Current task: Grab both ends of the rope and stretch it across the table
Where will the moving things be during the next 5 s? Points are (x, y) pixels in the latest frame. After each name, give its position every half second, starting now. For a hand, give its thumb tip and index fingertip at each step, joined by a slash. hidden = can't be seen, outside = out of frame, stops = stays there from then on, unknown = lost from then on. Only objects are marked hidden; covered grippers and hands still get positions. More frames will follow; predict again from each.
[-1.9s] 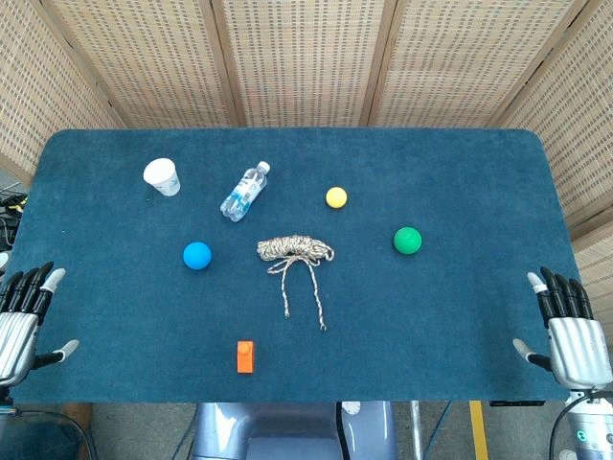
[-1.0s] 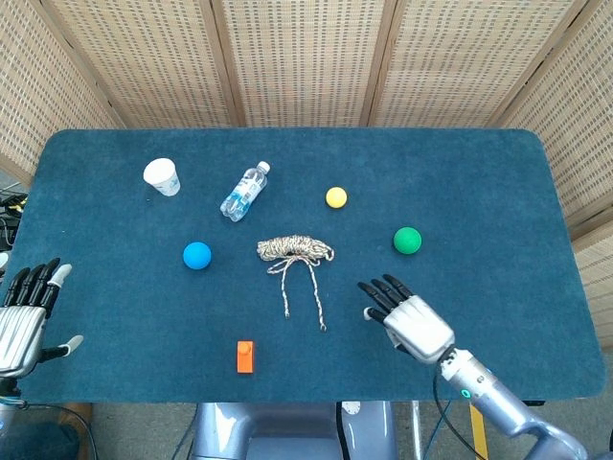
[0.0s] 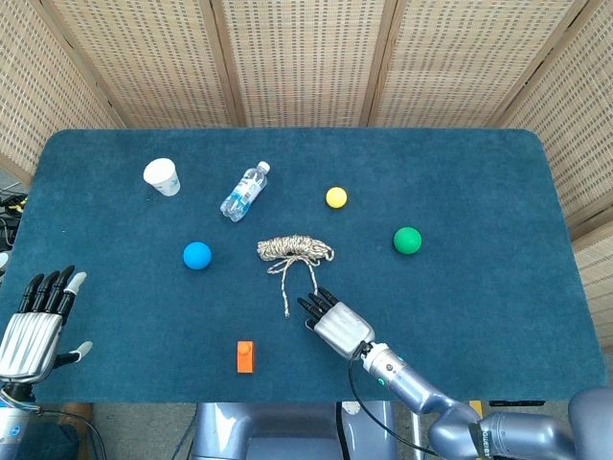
left robot hand: (90, 344)/(83, 274) (92, 345)/(88, 276) (94, 345)/(91, 276) (95, 346)/(91, 277) (93, 345)/(90, 276) (95, 346)/(92, 277) (95, 346)/(92, 277) (95, 346)/(92, 277) (116, 334)/(123, 268) (184, 309)/(205, 272) (235, 303)/(259, 279)
right robot hand: (315, 330)/(308, 324) (332, 320)/(328, 313) (351, 307)/(344, 285) (352, 314)/(348, 288) (351, 311)/(346, 288) (351, 312)/(345, 290) (347, 311)/(343, 293) (345, 308)/(342, 294) (340, 304)/(337, 294) (341, 288)/(338, 281) (346, 279)/(343, 273)

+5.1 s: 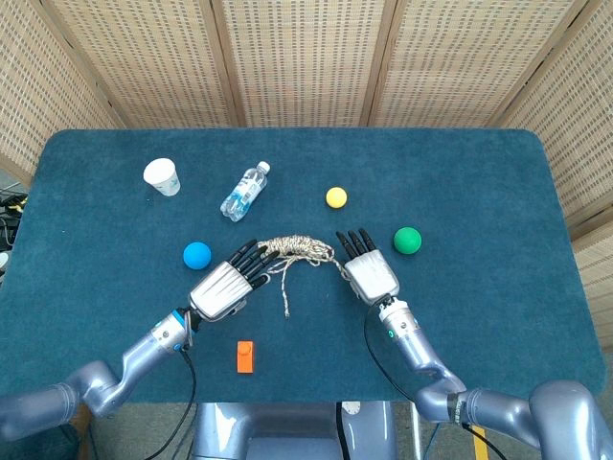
coiled beige rope: (299, 255) (299, 255) (300, 255) (300, 255) (300, 255) (300, 255) (300, 254) (298, 252) (290, 269) (280, 260) (276, 258)
left robot hand: (244, 303)/(267, 280) (274, 305)/(289, 292) (286, 307)/(297, 298) (294, 309)/(303, 304) (296, 310)/(304, 307) (295, 308)/(302, 305) (290, 304)/(297, 301) (252, 280)/(257, 275) (170, 256)/(174, 248) (142, 255)/(146, 247) (129, 264)/(138, 241)
right robot hand: (347, 278)/(344, 271) (349, 277)/(345, 270) (351, 277)/(346, 270) (352, 276)/(348, 268) (353, 276)/(349, 268) (352, 276)/(348, 268) (351, 276)/(348, 268) (359, 270)/(355, 262) (387, 264)/(384, 256) (425, 267)/(422, 258) (441, 271)/(435, 255)

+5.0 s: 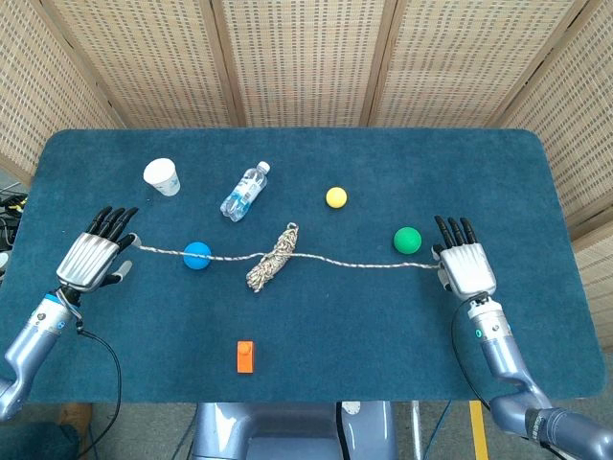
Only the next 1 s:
left robot hand: (129, 264)/(138, 241) (108, 278)/(105, 211) (81, 322)/(53, 252)
right robot hand: (441, 271)/(435, 255) (443, 286)/(442, 224) (453, 328)/(452, 265)

